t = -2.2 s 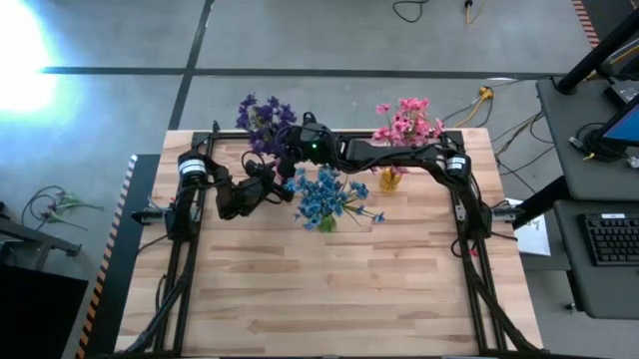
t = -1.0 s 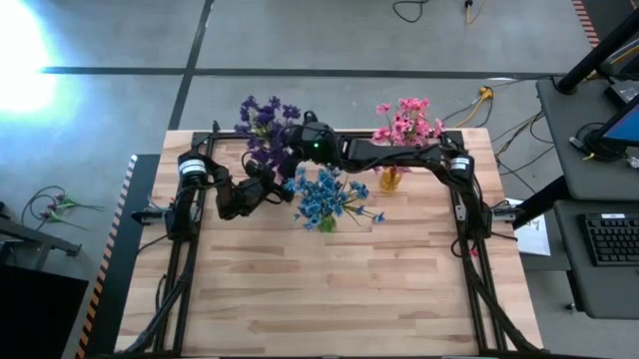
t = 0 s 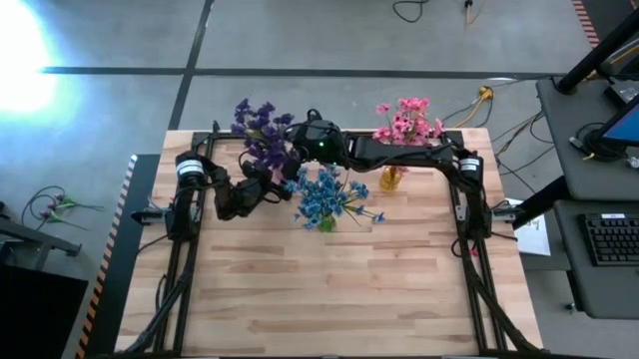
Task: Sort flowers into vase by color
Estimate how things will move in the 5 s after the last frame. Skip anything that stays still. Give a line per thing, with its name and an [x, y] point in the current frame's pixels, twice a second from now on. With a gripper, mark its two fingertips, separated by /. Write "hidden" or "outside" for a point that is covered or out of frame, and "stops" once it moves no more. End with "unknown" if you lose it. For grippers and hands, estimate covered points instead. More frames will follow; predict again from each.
robot's left gripper: [275, 159]/[289, 168] [276, 160]/[290, 170] [275, 161]/[289, 171] [270, 160]/[285, 169] [270, 160]/[285, 170] [270, 160]/[285, 170] [266, 161]/[280, 171] [270, 169]/[282, 183] [274, 180]/[284, 198] [270, 199]/[273, 220] [262, 229]/[254, 252]
robot's right gripper: [273, 154]/[284, 135] [274, 155]/[283, 136] [275, 152]/[286, 132] [277, 152]/[288, 131] [281, 149]/[292, 128] [291, 148]/[302, 126] [300, 146]/[309, 120] [319, 157]/[324, 126] [358, 170]/[361, 138] [391, 199]/[388, 166] [405, 232]/[396, 202]

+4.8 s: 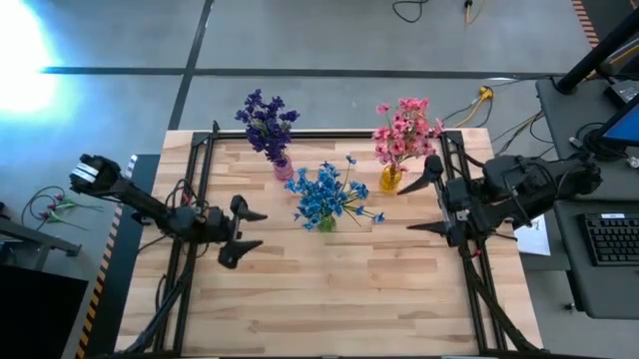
robot's left gripper: [268, 217]/[265, 239] [260, 241]/[251, 261] [249, 248]/[247, 254] [238, 243]/[238, 243] [240, 234]/[240, 234] [242, 221]/[242, 221] [244, 222]/[244, 222] [246, 224]/[246, 224] [248, 226]/[248, 226] stops
robot's right gripper: [404, 225]/[396, 194] [411, 238]/[401, 209] [426, 236]/[415, 208] [442, 236]/[429, 208] [420, 235]/[413, 209] [406, 233]/[405, 209] [404, 221]/[406, 198] [404, 222]/[406, 198] [409, 217]/[410, 195] [400, 206]/[404, 188] [400, 214]/[401, 194]

